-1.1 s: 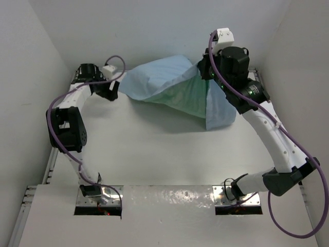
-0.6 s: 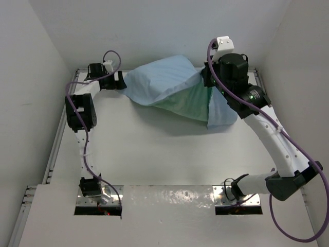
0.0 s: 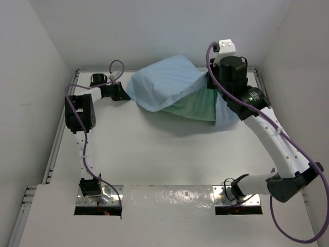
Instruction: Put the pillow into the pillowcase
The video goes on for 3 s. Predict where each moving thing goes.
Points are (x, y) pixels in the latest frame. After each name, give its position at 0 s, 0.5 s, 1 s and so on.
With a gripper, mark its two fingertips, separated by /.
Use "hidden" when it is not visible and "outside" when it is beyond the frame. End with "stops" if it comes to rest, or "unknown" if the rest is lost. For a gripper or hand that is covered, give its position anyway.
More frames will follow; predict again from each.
green and blue pillowcase: (182, 91) (164, 88) (142, 95) (143, 108) (148, 103) stops
robot's left gripper: (130, 98)/(130, 98) (86, 49)/(86, 49) (34, 30)/(35, 30) (50, 42)/(51, 42) (65, 77)/(80, 71) (58, 71)/(76, 68) (68, 98)/(87, 99)
robot's right gripper: (209, 73)/(209, 73) (237, 67)/(237, 67) (274, 71)/(275, 71) (238, 74)/(238, 74) (213, 80)/(230, 81) (210, 74)/(230, 74) (227, 129)/(246, 137)

